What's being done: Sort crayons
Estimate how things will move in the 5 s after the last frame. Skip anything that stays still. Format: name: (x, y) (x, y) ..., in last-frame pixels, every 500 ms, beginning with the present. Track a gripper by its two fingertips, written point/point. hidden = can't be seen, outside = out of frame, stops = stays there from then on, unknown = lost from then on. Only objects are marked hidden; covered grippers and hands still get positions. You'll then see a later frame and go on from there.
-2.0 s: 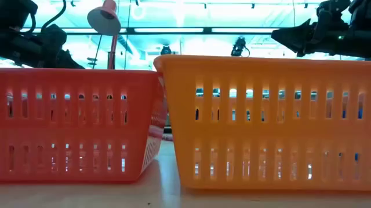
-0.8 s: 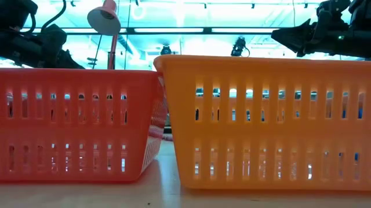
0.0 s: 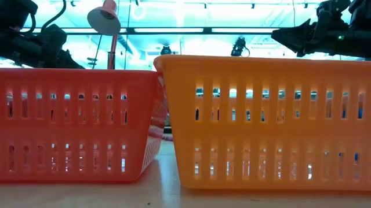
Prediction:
left gripper: (93, 77)/(90, 80) (93, 77)/(90, 80) (93, 77)/(90, 80) (99, 43)/(97, 46) (99, 36)/(98, 39) (98, 31)/(98, 34) (98, 25)/(97, 28) (111, 39)/(111, 43) (121, 28)/(121, 39) (127, 27)/(124, 37) (129, 28)/(127, 39)
right gripper: (271, 34)/(271, 37) (271, 34)/(271, 37) (271, 34)/(271, 37) (271, 34)/(271, 37) (272, 32)/(271, 36) (272, 34)/(272, 41) (273, 36)/(272, 45) (263, 39)/(264, 48) (234, 43)/(237, 49) (221, 46)/(222, 54) (219, 47)/(221, 54)

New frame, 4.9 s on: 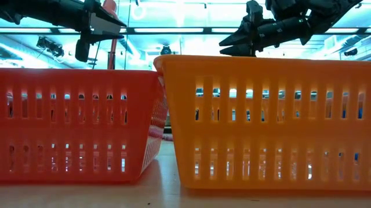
left gripper: (127, 26)/(125, 37) (139, 38)/(134, 47) (136, 60)/(129, 68) (135, 77)/(125, 83) (137, 82)/(127, 87) (138, 85)/(128, 90) (140, 86)/(130, 91) (140, 87)/(130, 92) (140, 87)/(130, 92) (140, 87)/(130, 92) (137, 87)/(127, 92)
right gripper: (219, 44)/(220, 52) (222, 58)/(225, 64) (210, 83)/(217, 87) (202, 109)/(213, 112) (204, 114)/(215, 116) (206, 119)/(217, 121) (208, 124)/(218, 126) (210, 129)/(219, 130) (214, 133)/(220, 133) (214, 127)/(219, 128) (213, 112)/(218, 113)

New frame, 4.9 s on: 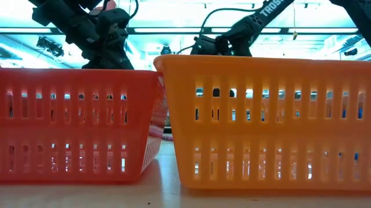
thick gray crayon: hidden hidden (260, 27) (302, 25) hidden hidden hidden hidden hidden hidden hidden
left gripper: (139, 87)/(129, 92) (128, 87)/(118, 92) (128, 88)/(119, 93) (128, 88)/(119, 93) (132, 82)/(120, 90) (133, 81)/(120, 89) stops
right gripper: (213, 122)/(218, 123) (212, 70)/(217, 72) (243, 31)/(244, 38) (291, 22)/(291, 31) (345, 59)/(341, 66) (328, 74)/(327, 79) (293, 80)/(297, 83) (266, 89)/(274, 91) (272, 109)/(280, 110) (279, 128)/(286, 129) (281, 133)/(286, 134)

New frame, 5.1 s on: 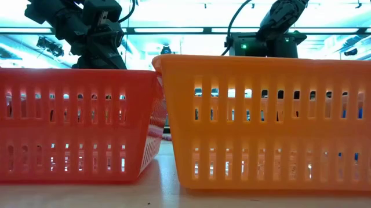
right gripper: (282, 133)/(286, 134) (270, 120)/(274, 121) (300, 63)/(301, 68) (346, 44)/(344, 50) outside (354, 75)/(344, 81) (268, 83)/(273, 85) (239, 101)/(251, 101) (243, 123)/(254, 123) (250, 140)/(258, 140) (251, 137)/(258, 137)

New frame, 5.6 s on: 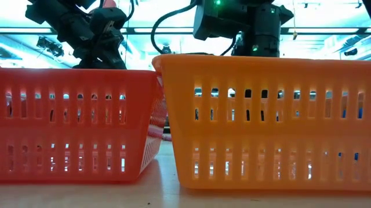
orange crayon: hidden hidden (252, 67) (303, 153) (313, 170) stops
right gripper: (253, 133)/(257, 133) (251, 71)/(250, 76) (252, 45)/(253, 51) (258, 73)/(268, 75) (240, 91)/(250, 91) (233, 116)/(244, 116) (237, 126)/(245, 126) (241, 131)/(248, 131) (246, 120)/(251, 120) (250, 87)/(255, 87) outside

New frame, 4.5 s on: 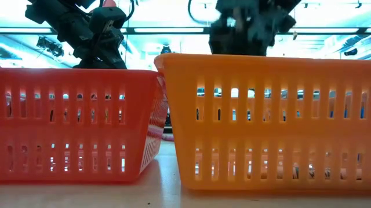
orange crayon: hidden (281, 1) hidden (255, 162) stops
left gripper: (132, 81)/(119, 89) (136, 77)/(123, 86) (141, 68)/(134, 75) (143, 63)/(139, 72) (135, 72)/(127, 79) (118, 91)/(110, 95) (117, 105)/(108, 108) (115, 119)/(106, 120) (114, 130)/(105, 130) (117, 130)/(109, 130) (117, 131)/(112, 131)
right gripper: (250, 87)/(255, 87) outside (297, 84)/(301, 90) (284, 92)/(297, 95) (268, 70)/(277, 77) (252, 60)/(257, 68) (244, 50)/(248, 58) (235, 39)/(240, 49) (228, 29)/(232, 41) (223, 24)/(226, 37) (220, 21)/(223, 34)

